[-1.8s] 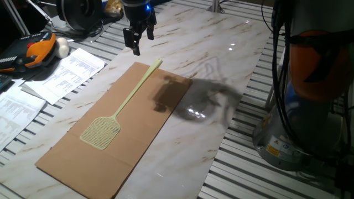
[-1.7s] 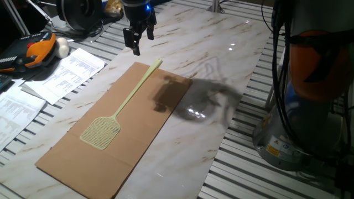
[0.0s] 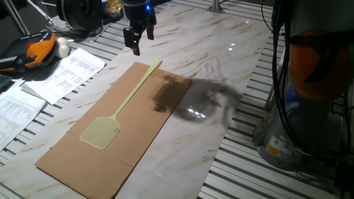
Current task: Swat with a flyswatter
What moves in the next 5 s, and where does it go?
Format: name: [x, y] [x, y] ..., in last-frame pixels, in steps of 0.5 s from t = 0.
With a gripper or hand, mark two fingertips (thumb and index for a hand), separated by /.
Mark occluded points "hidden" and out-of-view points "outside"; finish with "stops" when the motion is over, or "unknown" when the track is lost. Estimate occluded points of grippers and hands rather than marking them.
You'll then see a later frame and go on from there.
gripper: [137, 53]/[150, 38] [137, 53]/[150, 38] [137, 53]/[150, 38] [138, 51]/[150, 41] [142, 49]/[148, 45] [145, 48]/[145, 48] [144, 53]/[144, 53] [143, 54]/[145, 53] [143, 51]/[145, 49] [146, 43]/[148, 42] [146, 45]/[148, 44]

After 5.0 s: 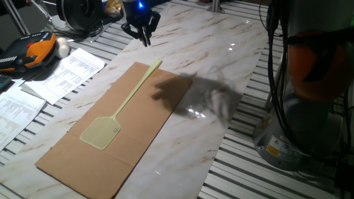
gripper: [146, 44]/[148, 43] [145, 49]/[149, 48] [144, 51]/[152, 50] [147, 53]/[154, 53] [149, 54]/[157, 53] [150, 52]/[157, 51] [151, 52]/[156, 52] [149, 52]/[157, 52] [148, 53]/[156, 53] [146, 56]/[153, 57] [145, 58]/[152, 59]

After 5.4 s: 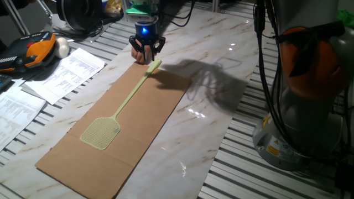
light green flyswatter: [118, 111] [118, 109] [129, 94] [146, 72] [149, 70] stops
brown cardboard sheet: [114, 130] [115, 128] [127, 111] [145, 89] [148, 87] stops
human hand: [148, 63]/[142, 64] [150, 62]/[143, 64] [157, 51]/[151, 53] [167, 37]/[161, 39] [168, 34]/[163, 36] [176, 19]/[170, 22] [183, 10]/[177, 13] [185, 10]/[181, 12] [188, 10]/[183, 12] stops
gripper: [145, 58]/[152, 59] [146, 58]/[153, 58] [147, 57]/[154, 57] [147, 57]/[154, 58] [148, 56]/[155, 56] [150, 56]/[157, 56] [153, 55]/[160, 56] stops

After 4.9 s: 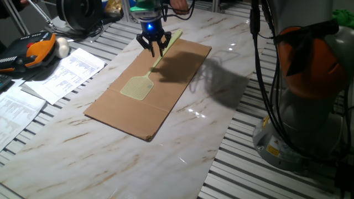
light green flyswatter: [149, 70] [149, 70] [149, 70] [149, 70] [149, 70] [149, 70] [149, 70] [152, 71] [155, 71] [158, 71] [160, 69]
gripper: [154, 54]/[160, 54] [154, 54]/[161, 54] [153, 47]/[160, 47] [155, 43]/[166, 43] [162, 40]/[173, 41] [163, 41]/[173, 41] [161, 43]/[171, 44] [162, 45]/[171, 46] [163, 46]/[169, 47] [166, 47]/[169, 47] [166, 44]/[169, 44]

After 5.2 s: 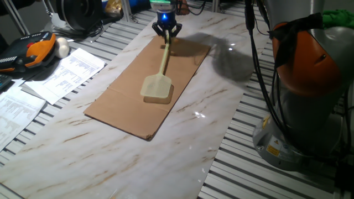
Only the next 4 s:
light green flyswatter: [161, 69] [160, 66] [159, 63] [158, 61] [159, 62] [158, 64] [159, 57] [159, 52] [157, 54]
gripper: [166, 42]/[169, 42] [166, 37]/[169, 37] [167, 37]/[169, 37] [166, 36]/[169, 36] [166, 37]/[169, 37] [166, 37]/[169, 37] [166, 30]/[169, 31] [171, 24]/[174, 24] [170, 26]/[172, 26]

